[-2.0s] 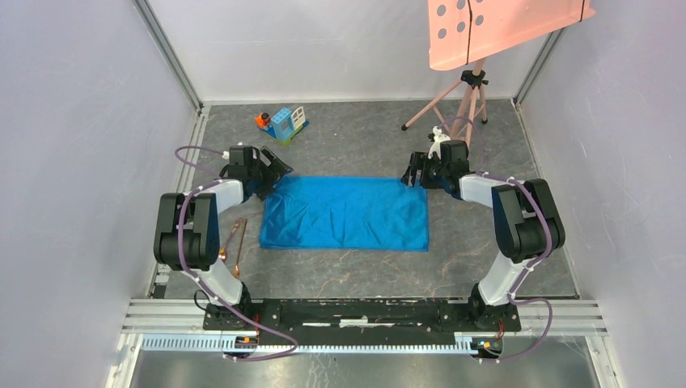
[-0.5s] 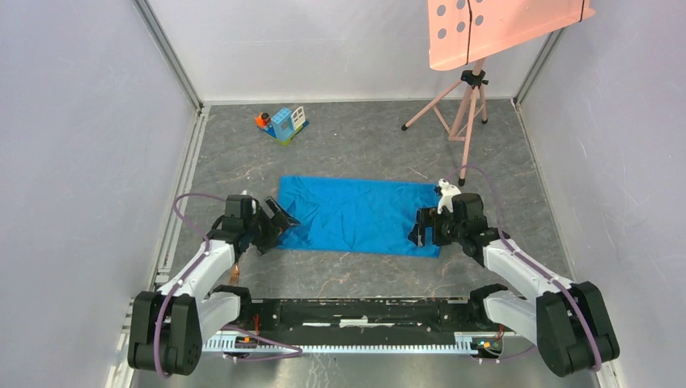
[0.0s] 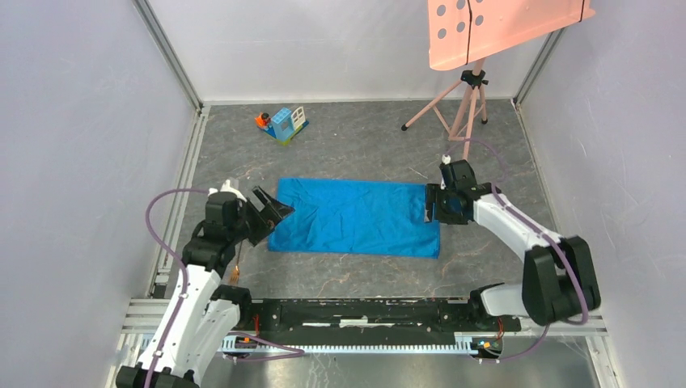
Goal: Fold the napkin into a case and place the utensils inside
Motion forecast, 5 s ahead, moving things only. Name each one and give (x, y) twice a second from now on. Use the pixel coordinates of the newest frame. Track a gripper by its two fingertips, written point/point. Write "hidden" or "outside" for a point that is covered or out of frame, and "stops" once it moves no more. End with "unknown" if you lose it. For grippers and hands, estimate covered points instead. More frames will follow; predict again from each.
blue cloth napkin: (356, 218) (356, 218) (359, 217) (387, 219) (373, 219) (357, 220) (351, 221) stops
robot's right gripper: (426, 220)/(447, 221) (429, 225)/(446, 226) (433, 221)/(433, 221) (461, 220)/(461, 220) (424, 200)/(424, 200) (340, 224)/(340, 224) (324, 222)/(324, 222) (325, 222)/(325, 222) (338, 211)/(338, 211) (338, 210)/(338, 210) (341, 206)/(355, 200)

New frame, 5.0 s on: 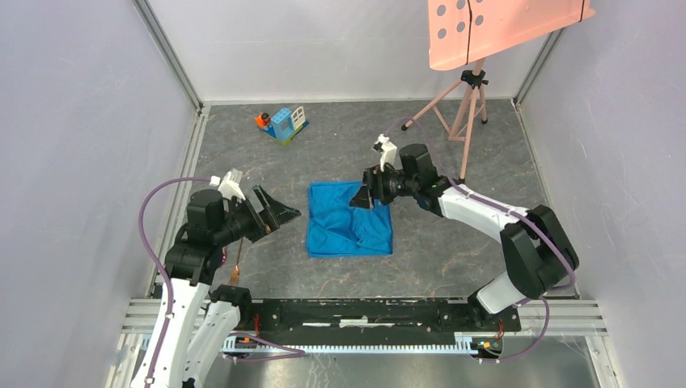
blue cloth napkin: (349, 221) (349, 221) (349, 221) (349, 221) (349, 221) (372, 217) (382, 222) (381, 237) (383, 245) stops
robot's left gripper: (281, 223)/(299, 212) (281, 225)/(298, 213) (281, 225)/(298, 213) (278, 221)/(296, 208) (295, 222)/(313, 210) (320, 190)/(341, 181) (345, 190)/(364, 185) (328, 249)/(347, 243) (338, 276)/(351, 271) (339, 280)/(347, 276) (342, 282)/(349, 278)
robot's right gripper: (349, 204)/(362, 197) (347, 217)/(358, 211) (343, 220)/(351, 217) (324, 249)/(330, 240) (360, 241)/(367, 237) (405, 222)/(419, 217) (400, 224)/(415, 220) (408, 225)/(425, 220) (414, 242)/(430, 238) stops

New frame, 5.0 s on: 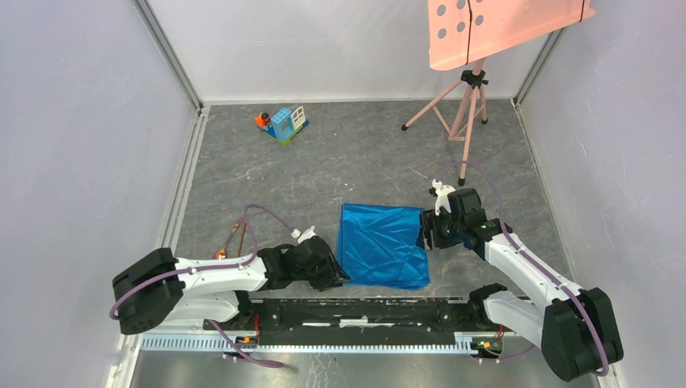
robot's left gripper: (342, 282)/(349, 278) (347, 280)/(347, 280) (345, 273)/(345, 273) (336, 275)/(336, 275) (332, 277)/(333, 277) (323, 269)/(334, 265) (330, 269)/(335, 267) (330, 269)/(336, 267) (333, 263)/(339, 261) (344, 266)/(349, 264) (343, 268)/(348, 267)
robot's right gripper: (416, 243)/(433, 239) (416, 244)/(433, 240) (415, 245)/(432, 241) (399, 242)/(414, 236) (381, 246)/(395, 238) (358, 231)/(368, 226) (342, 215)/(347, 214) (333, 199)/(340, 196) (350, 199)/(359, 195) (405, 254)/(417, 254) (410, 266)/(418, 267)

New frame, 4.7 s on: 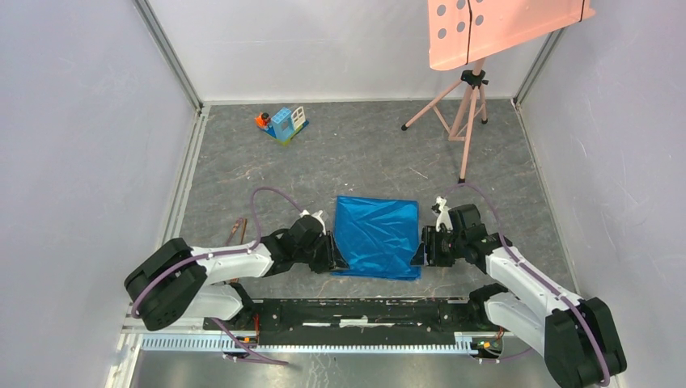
robot's left gripper: (343, 268)/(348, 267) (344, 266)/(351, 264) (341, 268)/(347, 266) (340, 269)/(345, 267) (339, 268)/(345, 266) (339, 269)/(345, 267) (338, 270)/(344, 268) (337, 269)/(343, 268) (331, 272)/(337, 270) stops
robot's right gripper: (410, 263)/(421, 263) (411, 267)/(420, 268) (411, 271)/(417, 272) (412, 274)/(415, 274) (412, 273)/(415, 273) (412, 272)/(415, 272) (410, 269)/(412, 269) (408, 269)/(414, 270) (410, 271)/(411, 271) (399, 266)/(399, 266) (359, 215)/(359, 215)

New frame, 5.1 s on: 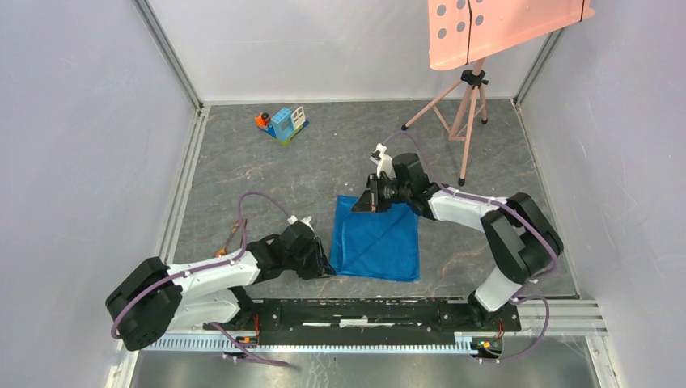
robot's left gripper: (329, 274)/(334, 273) (328, 264)/(333, 263) (326, 267)/(331, 266) (328, 267)/(331, 266) (327, 268)/(329, 267) (318, 268)/(324, 266) (356, 252)/(363, 250) (351, 255)/(358, 254) (339, 258)/(348, 257) (326, 250)/(345, 248) (323, 264)/(337, 264)
robot's right gripper: (352, 209)/(352, 209) (348, 207)/(348, 207) (345, 203)/(345, 203) (348, 202)/(348, 202) (346, 199)/(346, 199) (339, 191)/(348, 191) (383, 203)/(393, 199) (389, 216)/(396, 214) (395, 207)/(401, 207) (394, 203)/(402, 203) (403, 225)/(412, 222)

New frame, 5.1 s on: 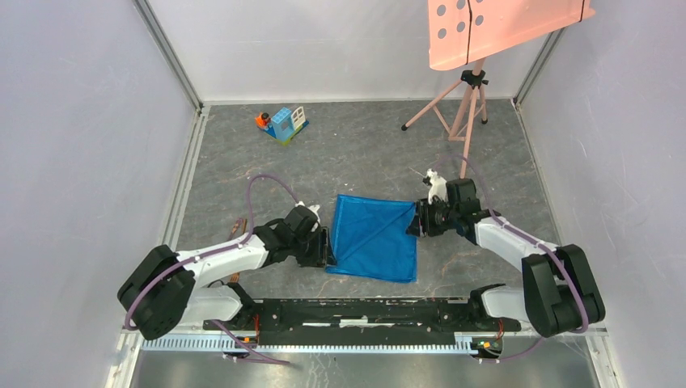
blue cloth napkin: (373, 239) (373, 234) (372, 227) stops
robot's left gripper: (324, 264)/(336, 264) (336, 266)/(339, 265) (339, 272)/(352, 268) (335, 211)/(338, 209) (337, 206)/(337, 206) (335, 208)/(335, 208) (334, 208)/(334, 208) (311, 190)/(319, 185) (277, 213)/(288, 205) (276, 219)/(287, 211) (275, 221)/(287, 212)
robot's right gripper: (407, 231)/(414, 229) (408, 227)/(410, 226) (401, 195)/(412, 192) (356, 237)/(358, 236) (348, 258)/(349, 258) (354, 261)/(356, 260) (347, 265)/(349, 263) (340, 260)/(352, 247) (342, 256)/(350, 247) (341, 261)/(348, 253) (341, 263)/(348, 255)

